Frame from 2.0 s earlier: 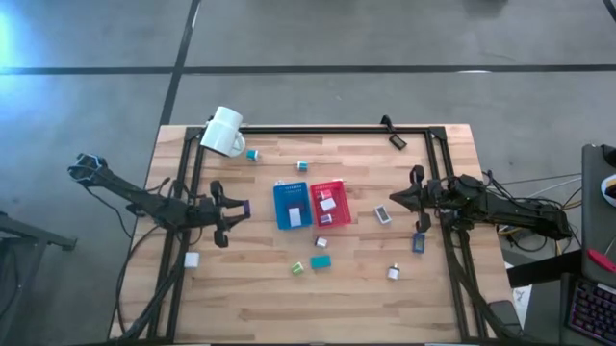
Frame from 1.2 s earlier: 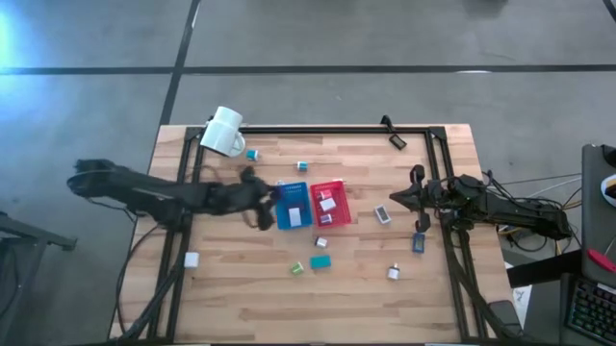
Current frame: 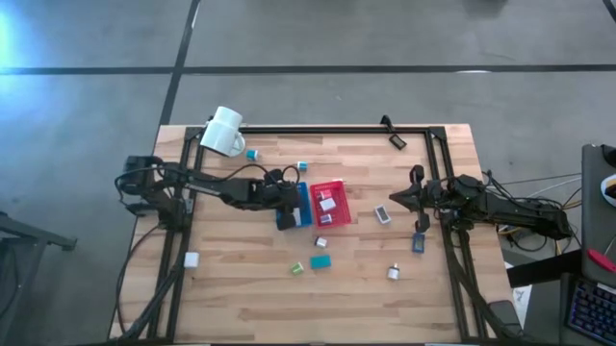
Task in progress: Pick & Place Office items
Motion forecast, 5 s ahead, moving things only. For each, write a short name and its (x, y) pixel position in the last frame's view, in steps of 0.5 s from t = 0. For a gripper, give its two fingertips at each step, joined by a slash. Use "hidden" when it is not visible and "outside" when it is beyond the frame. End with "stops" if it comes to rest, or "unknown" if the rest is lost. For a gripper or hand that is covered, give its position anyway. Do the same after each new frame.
robot's left gripper: (293, 193)/(296, 203) (297, 189)/(301, 205) (296, 187)/(296, 193) (258, 190)/(258, 191) (254, 193)/(254, 194) (255, 194)/(255, 194) (255, 195)/(255, 195) (255, 195)/(255, 195) (255, 195)/(256, 196) (255, 192)/(255, 193) (254, 189)/(254, 190)

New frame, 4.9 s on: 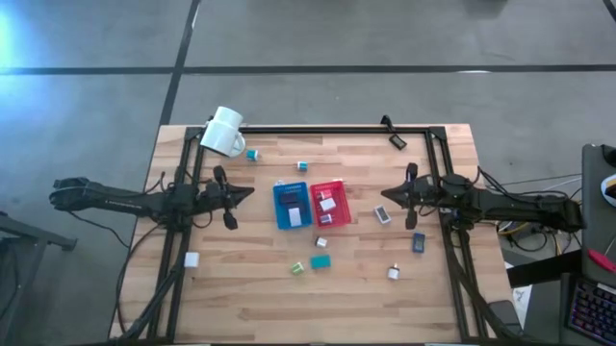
robot's right gripper: (381, 193)/(381, 193) (378, 194)/(378, 194) (374, 190)/(374, 190) (370, 212)/(370, 212) (376, 239)/(376, 239) (387, 244)/(387, 244) (392, 259)/(392, 257) (404, 277)/(397, 267) (405, 280)/(397, 271) (401, 275)/(391, 267) (397, 276)/(387, 268)

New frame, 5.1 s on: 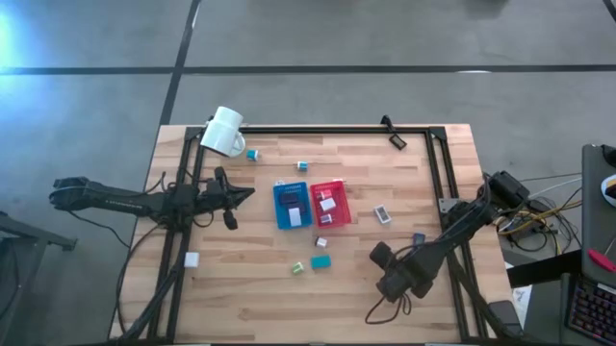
robot's right gripper: (396, 276)/(387, 269) (394, 278)/(387, 271) (380, 285)/(375, 279) (360, 234)/(357, 226) (370, 204)/(369, 196) (377, 197)/(377, 190) (379, 192)/(379, 185) (379, 195)/(379, 187) (379, 195)/(379, 187) (377, 195)/(376, 188) (367, 196)/(367, 189)

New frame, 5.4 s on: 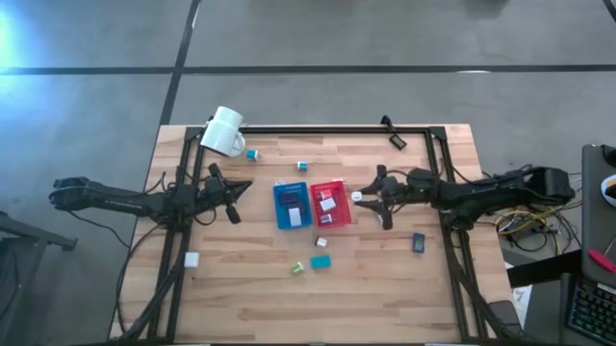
small white ink bottle: (356, 196) (336, 205) (332, 209) stops
robot's right gripper: (354, 202)/(354, 194) (330, 210)/(330, 203) (325, 213)/(325, 206) (327, 216)/(327, 206) (336, 216)/(335, 203) (391, 205)/(390, 200) (398, 204)/(398, 204) (392, 202)/(392, 202) (388, 203)/(388, 203) (384, 205)/(384, 205) (381, 200)/(381, 200)

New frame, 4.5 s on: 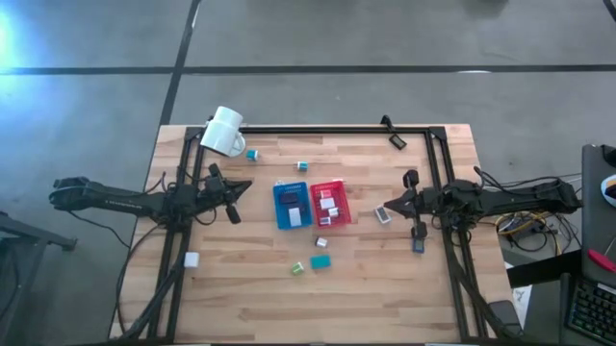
white stamp pad with dark label: (382, 214) (382, 214) (382, 214) (382, 214) (382, 214) (378, 216) (371, 218) (365, 220) (362, 217) stops
robot's left gripper: (252, 182)/(252, 183) (252, 182)/(252, 183) (252, 182)/(252, 183) (252, 182)/(252, 183) (252, 182)/(252, 183) (252, 182)/(252, 182) (252, 182)/(252, 183) (254, 189)/(254, 190) (258, 197)/(258, 198) (279, 199)/(279, 199) (311, 205)/(311, 211)
robot's right gripper: (384, 205)/(384, 205) (381, 200)/(381, 200) (382, 207)/(382, 206) (380, 213)/(385, 201) (380, 220)/(388, 205) (377, 224)/(384, 211) (370, 220)/(371, 214) (355, 227)/(352, 218) (362, 219)/(360, 210) (360, 219)/(358, 210) (360, 222)/(357, 214)

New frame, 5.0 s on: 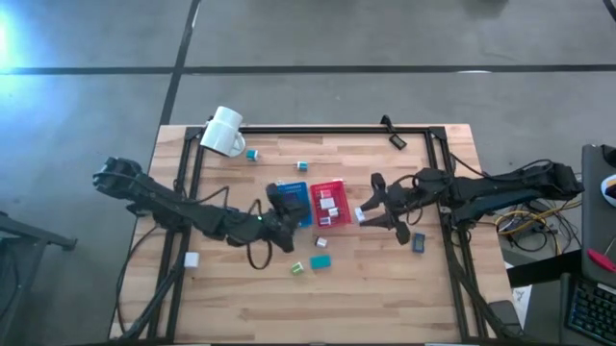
white stamp pad with dark label: (360, 215) (351, 213) (338, 216) (331, 218) (329, 218) (318, 215) (303, 212) (270, 212) (232, 212) stops
robot's left gripper: (311, 205)/(311, 211) (335, 210)/(335, 227) (342, 216)/(339, 230) (339, 207)/(339, 222) (339, 210)/(338, 221) (338, 212)/(338, 225) (316, 199)/(322, 217) (262, 198)/(264, 221) (243, 203)/(241, 225) stops
robot's right gripper: (360, 222)/(357, 214) (355, 220)/(350, 211) (342, 222)/(337, 213) (333, 225)/(328, 216) (334, 226)/(329, 217) (336, 224)/(329, 212) (346, 217)/(340, 203) (366, 211)/(365, 202) (378, 199)/(378, 197) (391, 198)/(391, 198) (390, 199)/(390, 199)

